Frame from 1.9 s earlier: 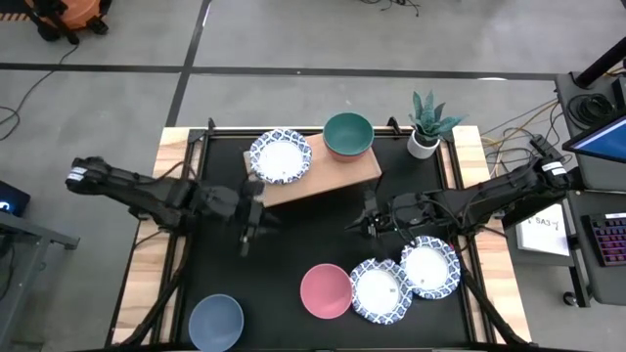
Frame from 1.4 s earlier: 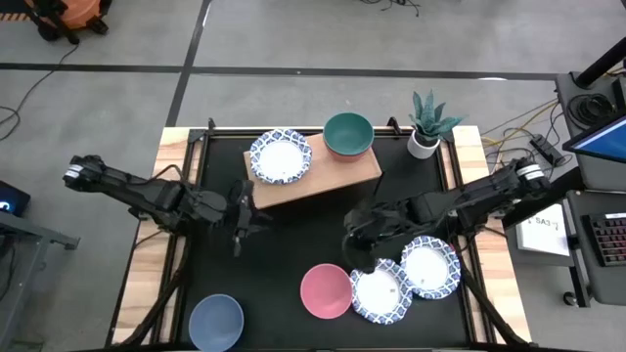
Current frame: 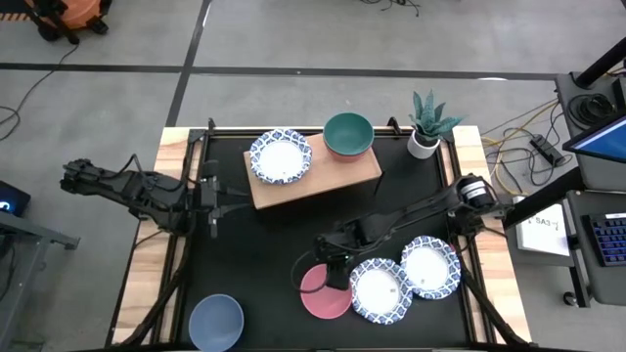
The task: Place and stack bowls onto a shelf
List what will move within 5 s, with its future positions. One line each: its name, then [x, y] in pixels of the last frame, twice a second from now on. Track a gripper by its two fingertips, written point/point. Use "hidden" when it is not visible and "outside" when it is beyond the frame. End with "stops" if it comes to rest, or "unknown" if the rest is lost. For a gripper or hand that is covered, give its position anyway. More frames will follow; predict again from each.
pink bowl: [326, 290] [325, 292] [322, 292] [317, 266] [317, 213] [330, 181] [343, 149] [353, 124] stops
right gripper: [329, 276]/[316, 264] [327, 275]/[320, 269] [325, 272]/[321, 269] [326, 245]/[323, 242] [336, 192]/[333, 188] [350, 163]/[347, 159] [364, 134]/[361, 131] [376, 112]/[372, 107] [377, 111]/[372, 101] [362, 108]/[356, 98] [348, 107]/[341, 97]

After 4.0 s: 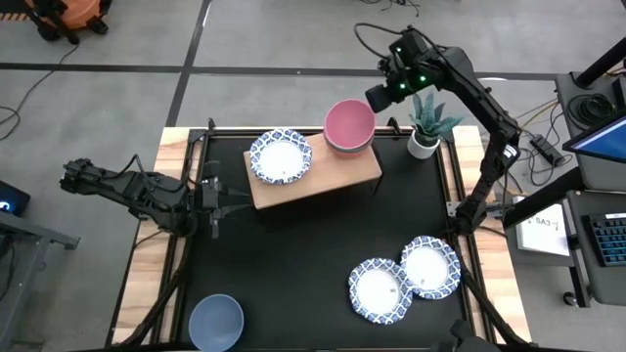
left gripper: [250, 205]/[250, 195] [250, 205]/[250, 195] [250, 205]/[250, 195] [250, 205]/[250, 195] [250, 205]/[250, 195] [250, 205]/[250, 195] [250, 205]/[250, 195] [250, 205]/[250, 195] [252, 205]/[252, 195] [264, 216]/[265, 206] [275, 224]/[275, 214]
right gripper: [378, 110]/[373, 100] [361, 108]/[355, 97] [348, 107]/[340, 98] [346, 110]/[339, 101] [335, 110]/[329, 101] [331, 112]/[324, 103] [331, 113]/[324, 104] [328, 110]/[321, 100] [328, 139]/[324, 129] [352, 206]/[350, 198] [370, 250]/[364, 241]

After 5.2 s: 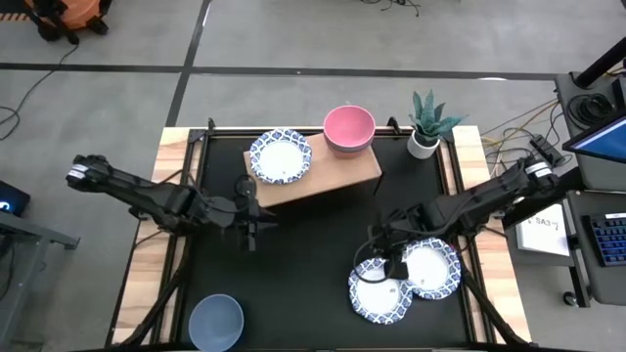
blue-and-white patterned plate: [380, 290] [380, 290] [380, 290] [373, 286] [322, 250] [292, 186] [279, 150] [276, 141] [280, 142] [283, 145] [283, 147]
left gripper: [278, 225]/[278, 215] [278, 225]/[278, 215] [278, 225]/[278, 215] [274, 218]/[274, 208] [261, 203]/[260, 194] [248, 193]/[246, 183] [236, 186]/[235, 177] [230, 184]/[229, 175] stops
right gripper: [373, 258]/[365, 249] [373, 266]/[361, 255] [372, 267]/[367, 263] [372, 262]/[368, 258] [336, 224]/[333, 220] [314, 165]/[311, 161] [304, 136]/[302, 132] [302, 131]/[300, 127] [304, 132]/[300, 125] [305, 134]/[299, 122] [304, 131]/[297, 120]

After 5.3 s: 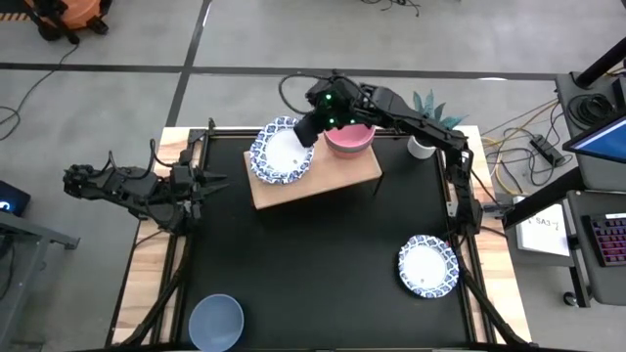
left gripper: [230, 184]/[229, 175] [230, 184]/[229, 175] [230, 184]/[229, 175] [231, 185]/[230, 176] [238, 197]/[238, 188] [251, 220]/[252, 211] [261, 244]/[265, 236] [241, 278]/[250, 270] [222, 308]/[235, 302] [224, 312]/[234, 308] [227, 317]/[232, 314]
right gripper: [303, 130]/[296, 119] [301, 142]/[293, 130] [299, 145]/[292, 133] [297, 152]/[291, 141] [296, 177]/[292, 166] [323, 203]/[319, 193] [354, 226]/[351, 216] [364, 231]/[361, 221] [370, 234]/[366, 224] stops

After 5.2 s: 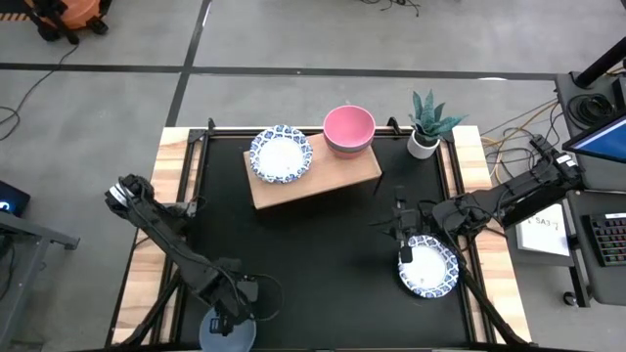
blue bowl: [228, 330] [283, 243] [316, 170] [333, 127] [338, 120] [343, 120] [346, 121] stops
left gripper: [228, 319]/[232, 317] [269, 226]/[272, 222] [299, 154]/[301, 150] [317, 113]/[319, 110] [323, 105]/[325, 101] [330, 105]/[332, 101] [331, 112]/[334, 103] [329, 122]/[333, 105] [327, 128]/[331, 106] [327, 126]/[330, 110] [326, 128]/[331, 113]

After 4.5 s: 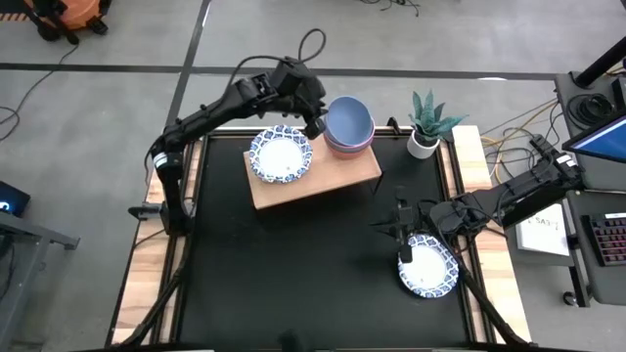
left gripper: [327, 126]/[330, 110] [326, 128]/[331, 113] [322, 129]/[327, 113] [301, 146]/[303, 134] [280, 164]/[280, 154] [273, 173]/[273, 164] [271, 180]/[270, 171] [268, 188]/[268, 179] [266, 193]/[266, 184] stops
right gripper: [373, 234]/[370, 225] [373, 234]/[370, 225] [373, 229]/[370, 220] [368, 187]/[364, 178] [363, 145]/[358, 136] [363, 142]/[358, 134] [364, 149]/[360, 141] [381, 217]/[374, 208] [398, 269]/[388, 261] [404, 271]/[392, 265] [402, 270]/[394, 266]

